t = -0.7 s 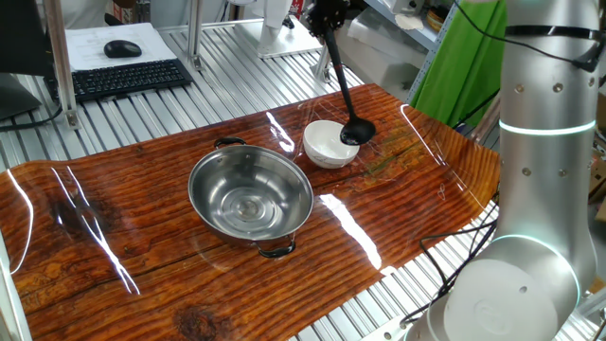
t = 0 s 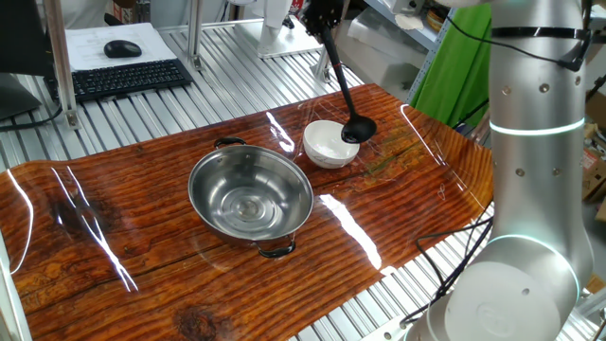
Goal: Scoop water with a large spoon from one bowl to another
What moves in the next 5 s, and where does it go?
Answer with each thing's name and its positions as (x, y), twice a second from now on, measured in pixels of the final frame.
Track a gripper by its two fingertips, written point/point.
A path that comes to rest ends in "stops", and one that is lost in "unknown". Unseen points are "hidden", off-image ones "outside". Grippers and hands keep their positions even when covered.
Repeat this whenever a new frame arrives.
black ladle: (345, 91) (345, 90) (345, 90) (345, 90) (344, 89) (346, 89) (345, 88) (343, 90) (330, 94) (313, 100) (303, 113)
gripper: (321, 41)/(328, 37) (320, 40)/(326, 37) (318, 39)/(325, 36) (318, 39)/(324, 36) (317, 39)/(324, 35) (315, 38)/(321, 33) (316, 38)/(322, 33) (316, 38)/(322, 34) (311, 43)/(318, 40) (302, 48)/(309, 47) (297, 60)/(305, 59)

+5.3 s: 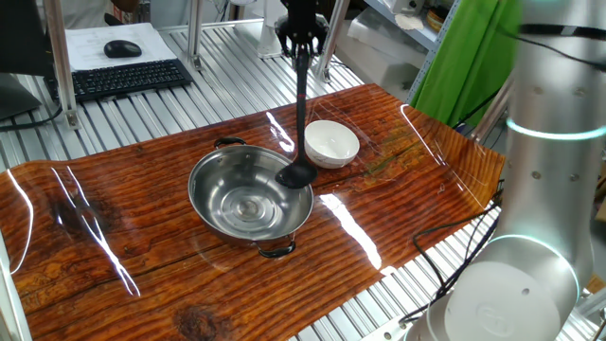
black ladle: (300, 123) (297, 129) (298, 141) (302, 151) (303, 155) (302, 155) (302, 158) (302, 160) (301, 162) (271, 189) (266, 190)
gripper: (298, 70)/(306, 70) (298, 75)/(307, 75) (303, 85)/(311, 86) (308, 94)/(317, 95) (309, 96)/(317, 97) (309, 98)/(318, 99) (312, 101)/(320, 102) (313, 102)/(321, 103) (313, 102)/(322, 104) stops

